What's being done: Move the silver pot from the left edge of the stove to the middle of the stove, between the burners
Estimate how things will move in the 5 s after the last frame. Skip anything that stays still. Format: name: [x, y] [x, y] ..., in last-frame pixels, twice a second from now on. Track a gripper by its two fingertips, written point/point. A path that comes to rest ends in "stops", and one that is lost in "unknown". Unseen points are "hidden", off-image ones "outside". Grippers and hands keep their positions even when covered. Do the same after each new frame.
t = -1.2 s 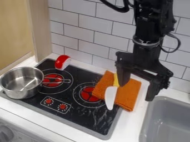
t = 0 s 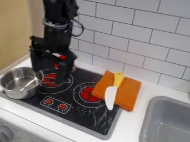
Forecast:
silver pot: [24, 83] [24, 83] [24, 83] [24, 83] [20, 83] [19, 84] [34, 83] [50, 83] [65, 79] [71, 80] [71, 81]
black robot gripper: [37, 71]/[59, 83] [25, 79]/[43, 93] [25, 87]/[40, 100] [29, 93]/[37, 102] [27, 94]/[32, 100] [28, 92]/[31, 96] [47, 87]/[51, 88] [67, 82]/[71, 80] [81, 79]/[86, 77] [85, 81]/[91, 80] [83, 80]/[92, 79]

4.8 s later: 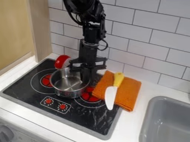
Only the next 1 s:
black robot gripper: [85, 83]/[91, 82] [81, 76]/[94, 75] [77, 69]/[96, 68]

